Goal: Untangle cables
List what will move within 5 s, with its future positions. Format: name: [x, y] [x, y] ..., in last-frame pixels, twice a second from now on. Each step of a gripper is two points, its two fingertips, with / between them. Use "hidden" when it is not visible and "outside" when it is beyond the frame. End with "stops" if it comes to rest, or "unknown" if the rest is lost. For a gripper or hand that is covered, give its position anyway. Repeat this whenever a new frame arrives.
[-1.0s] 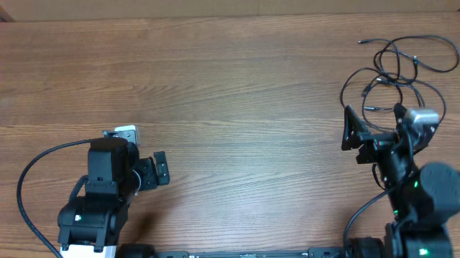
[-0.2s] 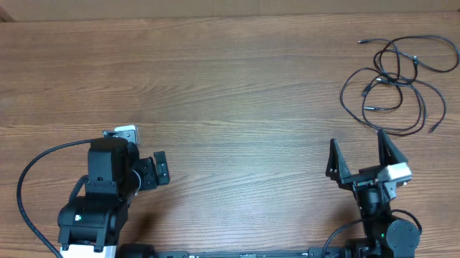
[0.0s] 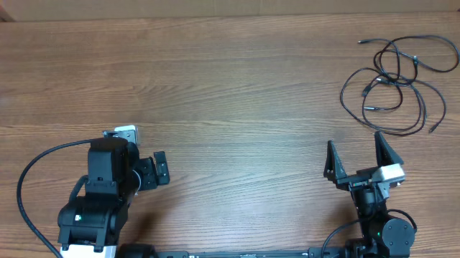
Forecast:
robot's left gripper: [124, 162]/[163, 157] [124, 163]/[163, 157] [124, 163]/[163, 157] [124, 163]/[163, 157] [122, 161]/[161, 155] [122, 152]/[159, 148] [116, 145]/[157, 144] [127, 150]/[166, 153] stops
robot's right gripper: [331, 143]/[374, 134] [322, 149]/[361, 141] stops

